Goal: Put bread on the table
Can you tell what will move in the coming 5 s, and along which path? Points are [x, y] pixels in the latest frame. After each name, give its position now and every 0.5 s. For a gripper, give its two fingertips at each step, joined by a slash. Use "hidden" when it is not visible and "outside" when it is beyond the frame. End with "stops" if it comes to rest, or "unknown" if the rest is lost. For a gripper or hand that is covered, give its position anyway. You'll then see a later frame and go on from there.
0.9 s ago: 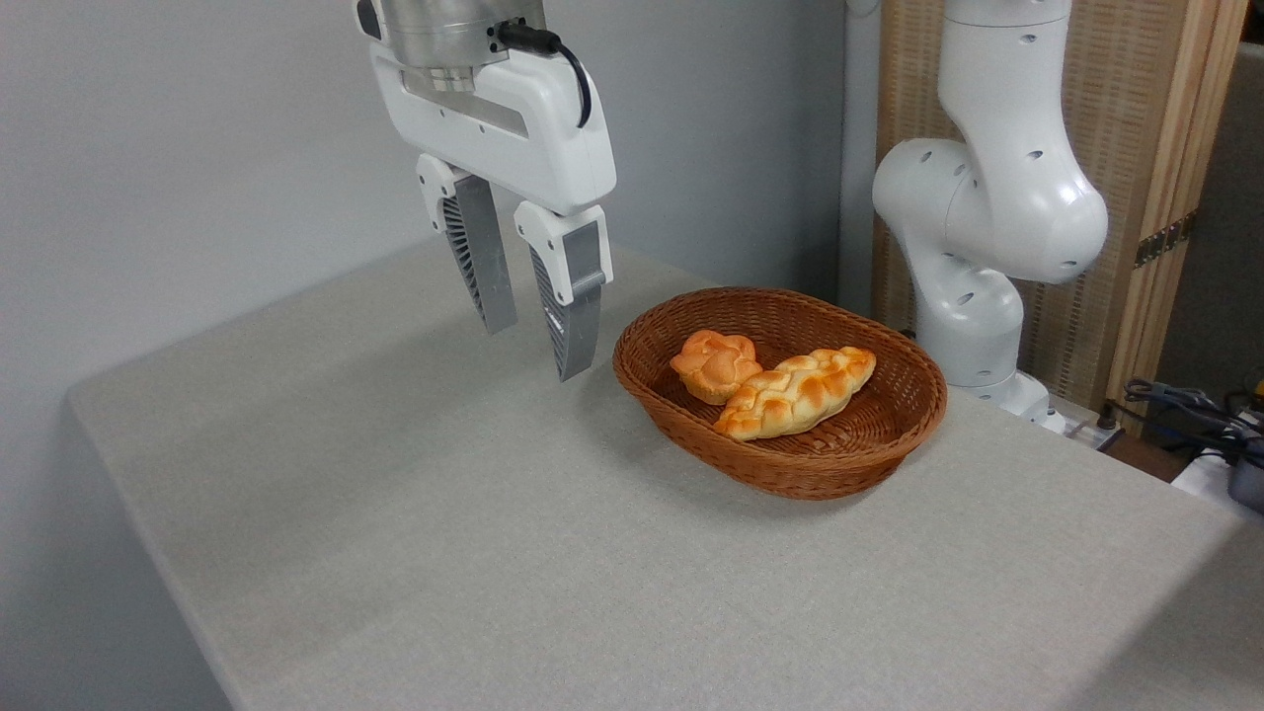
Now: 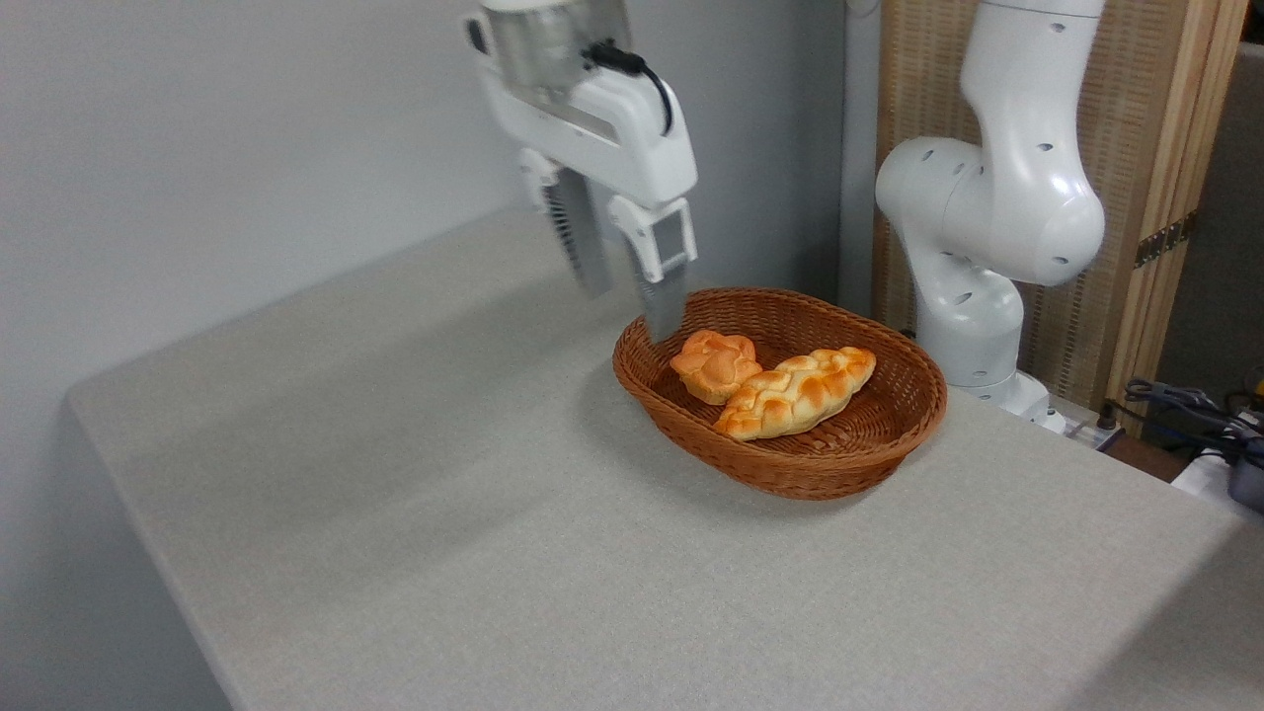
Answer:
small round bread roll: [715, 367] [715, 367] [715, 367] [718, 371] [660, 390] [587, 413] [513, 436] [498, 451] [479, 463] stops
robot gripper: [596, 294]/[664, 338] [646, 323]/[689, 358] [695, 352]/[715, 379] [705, 360]/[718, 379] [648, 377]/[660, 394] [575, 396]/[587, 413] [502, 415]/[513, 433] [488, 429]/[496, 450] [442, 394]/[477, 433] [493, 308]/[565, 358] [504, 316]/[575, 367]

